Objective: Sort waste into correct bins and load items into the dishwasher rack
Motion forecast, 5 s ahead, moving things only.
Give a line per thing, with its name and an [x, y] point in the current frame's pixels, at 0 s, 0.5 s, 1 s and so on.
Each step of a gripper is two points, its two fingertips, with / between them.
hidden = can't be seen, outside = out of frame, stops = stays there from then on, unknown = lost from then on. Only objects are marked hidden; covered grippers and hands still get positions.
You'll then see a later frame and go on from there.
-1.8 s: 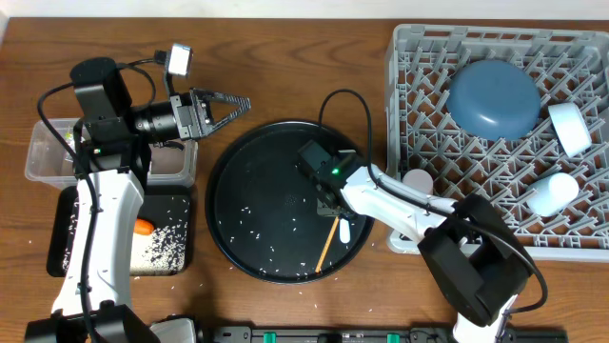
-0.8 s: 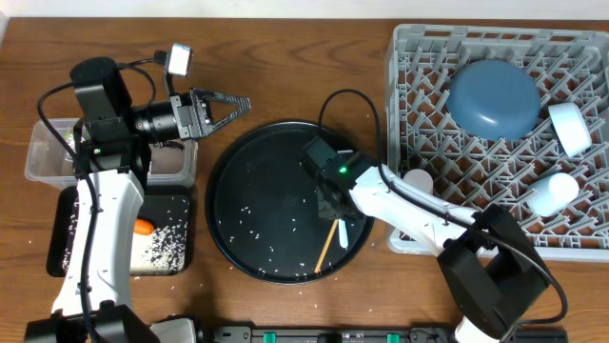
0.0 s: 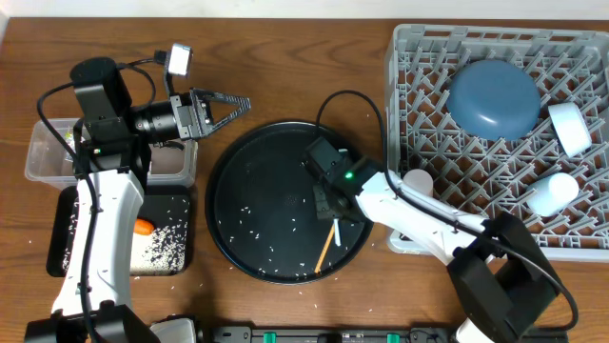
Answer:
light blue plastic knife: [334, 202] [327, 200] [327, 200] [329, 197] [348, 193] [435, 181] [442, 168] [439, 172] [436, 176] stops
robot's right gripper: [333, 205]/[333, 205] [329, 204]/[329, 204] [328, 206]/[328, 206] [328, 207]/[328, 207] [349, 194]/[349, 194] [446, 179]/[446, 179] [443, 168]/[443, 168] [447, 158]/[468, 160] [398, 150]/[408, 152] [336, 199]/[341, 200] [324, 209]/[337, 215]

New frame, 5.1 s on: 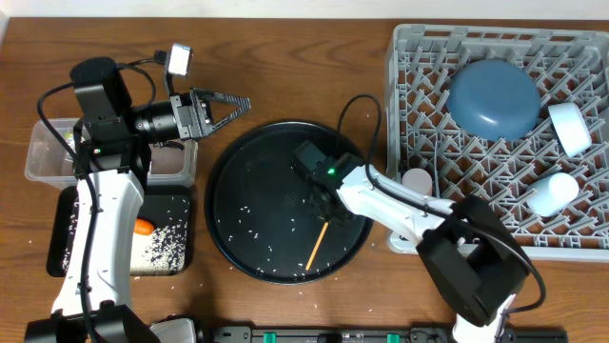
wooden chopstick: [328, 219] [327, 218] [357, 197] [408, 163] [440, 153] [440, 162] stops
robot's left gripper: [247, 104]/[248, 106] [247, 104]/[248, 106] [247, 104]/[248, 106] [247, 104]/[248, 106] [247, 104]/[248, 106] [247, 104]/[248, 106] [247, 104]/[248, 106] [247, 104]/[248, 106] [247, 104]/[248, 106] [240, 98]/[244, 100] [241, 170]/[265, 250]
robot's right gripper: [324, 212]/[337, 217] [329, 215]/[329, 215] [324, 196]/[324, 196] [405, 155]/[405, 155] [444, 148]/[444, 148] [429, 141]/[461, 140] [443, 133]/[486, 132] [498, 221]/[560, 213] outside/[598, 341] outside [493, 338]/[549, 340]

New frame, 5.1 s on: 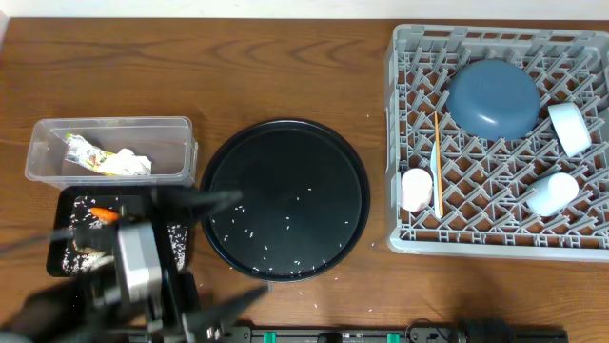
robot's left gripper: [244, 194]/[271, 282] [250, 238]/[280, 336] [265, 258]/[280, 330] [238, 239]/[277, 290] [220, 186]/[267, 224] [211, 191]/[257, 211] [180, 193]/[230, 198] stops
robot's right gripper: [492, 339]/outside [489, 341]/outside [489, 341]/outside [489, 341]/outside [489, 341]/outside [489, 341]/outside [489, 341]/outside [489, 341]/outside [489, 341]/outside [501, 274]/[551, 273] [479, 195]/[530, 191]

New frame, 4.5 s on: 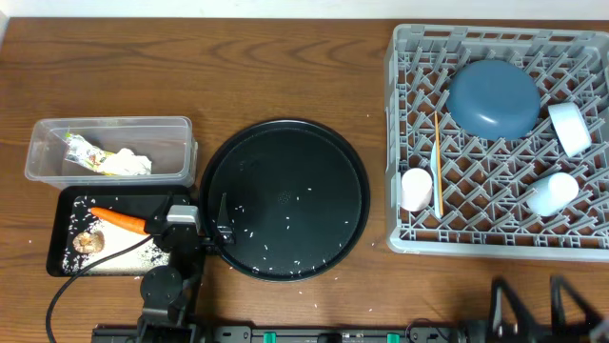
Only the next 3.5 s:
robot's right gripper: [501, 274]/[551, 273] [479, 195]/[530, 191] [475, 182]/[525, 179] [440, 192]/[489, 190] [434, 197]/[486, 191] stops

